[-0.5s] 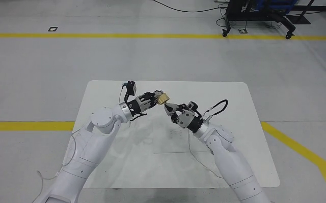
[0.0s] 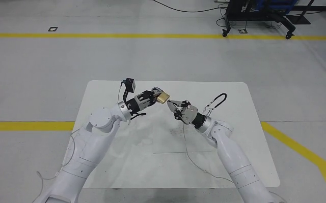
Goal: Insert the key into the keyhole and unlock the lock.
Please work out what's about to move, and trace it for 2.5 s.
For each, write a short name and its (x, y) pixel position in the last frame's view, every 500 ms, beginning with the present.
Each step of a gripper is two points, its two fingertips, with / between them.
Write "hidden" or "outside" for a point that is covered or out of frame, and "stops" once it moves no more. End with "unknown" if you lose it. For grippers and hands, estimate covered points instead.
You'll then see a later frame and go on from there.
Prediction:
brass padlock: (161, 96) (159, 98) (162, 104) (170, 123) (174, 130) (174, 130)
small silver key: (168, 101) (161, 106) (164, 113) (174, 129) (179, 136) (179, 136)
robot's left gripper: (163, 90)/(163, 90) (162, 89)/(162, 89) (167, 97)/(167, 97) (177, 124)/(177, 124) (162, 124)/(178, 126) (152, 85)/(172, 92)
robot's right gripper: (168, 100)/(168, 100) (180, 91)/(165, 111) (230, 83)/(202, 98) stops

